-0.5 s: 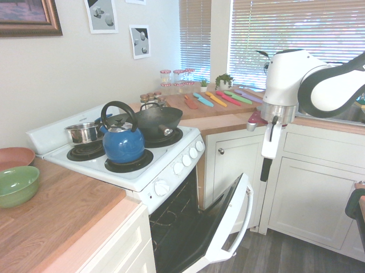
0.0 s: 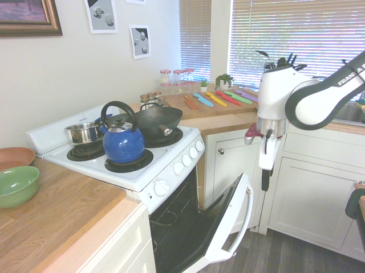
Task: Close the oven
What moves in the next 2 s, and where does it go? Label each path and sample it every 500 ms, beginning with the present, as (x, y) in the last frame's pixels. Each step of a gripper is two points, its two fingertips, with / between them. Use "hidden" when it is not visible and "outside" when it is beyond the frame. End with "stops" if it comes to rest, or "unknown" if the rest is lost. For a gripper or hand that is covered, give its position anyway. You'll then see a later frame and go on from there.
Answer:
white oven door: (212, 229) (212, 229) (204, 231) (196, 233) (191, 234)
robot gripper: (265, 191)/(270, 176) (249, 220)/(254, 205) (232, 223)/(239, 207) (216, 225)/(224, 209) (206, 226)/(214, 210)

